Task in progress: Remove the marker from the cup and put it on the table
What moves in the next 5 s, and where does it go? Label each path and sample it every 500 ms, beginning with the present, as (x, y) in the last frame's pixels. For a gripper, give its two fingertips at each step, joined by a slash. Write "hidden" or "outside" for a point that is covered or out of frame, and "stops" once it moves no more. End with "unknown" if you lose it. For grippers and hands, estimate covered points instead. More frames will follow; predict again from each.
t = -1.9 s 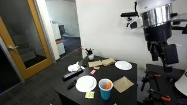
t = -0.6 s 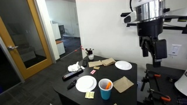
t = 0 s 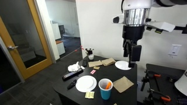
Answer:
gripper: (125, 57)/(130, 66) (120, 63)/(124, 73) (119, 67)/(124, 76) (119, 67)/(124, 77) (116, 69)/(120, 79) (110, 67)/(114, 77) (111, 68)/(114, 77) (112, 70)/(115, 78) (112, 73)/(115, 80) (110, 76)/(113, 83) (107, 79)/(109, 85)

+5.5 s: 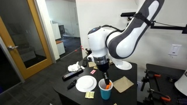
orange marker: (107, 88) (107, 88) (107, 88) (107, 88) (106, 88) (106, 88) (105, 81) (104, 74) (103, 66) (103, 55) (102, 54)
gripper: (106, 78)/(107, 84) (106, 80)/(107, 84) (107, 80)/(108, 85) (107, 81)/(109, 85) (108, 82)/(109, 86) (108, 84)/(109, 86) (107, 83)/(108, 86) (108, 75)/(109, 78) (108, 60)/(109, 62) (108, 50)/(108, 52) (107, 50)/(106, 51)

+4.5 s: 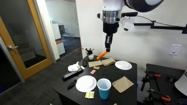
orange marker: (103, 55) (101, 53) (101, 58) (103, 63) (102, 66) (102, 68) (101, 70) (101, 73) (102, 73) (102, 74) (102, 75)
gripper: (108, 50)/(108, 51) (107, 50)/(106, 51) (106, 56)/(106, 57) (108, 62)/(107, 63) (106, 65)/(105, 66) (105, 69)/(104, 70) (105, 72)/(103, 73) (105, 73)/(103, 74) (105, 73)/(103, 74) (106, 71)/(101, 76) (107, 69)/(101, 74)

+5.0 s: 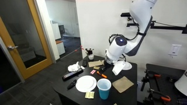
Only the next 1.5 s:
gripper: (107, 69)/(101, 74) (112, 67)/(106, 72) (115, 62)/(109, 67) (116, 59)/(110, 64)

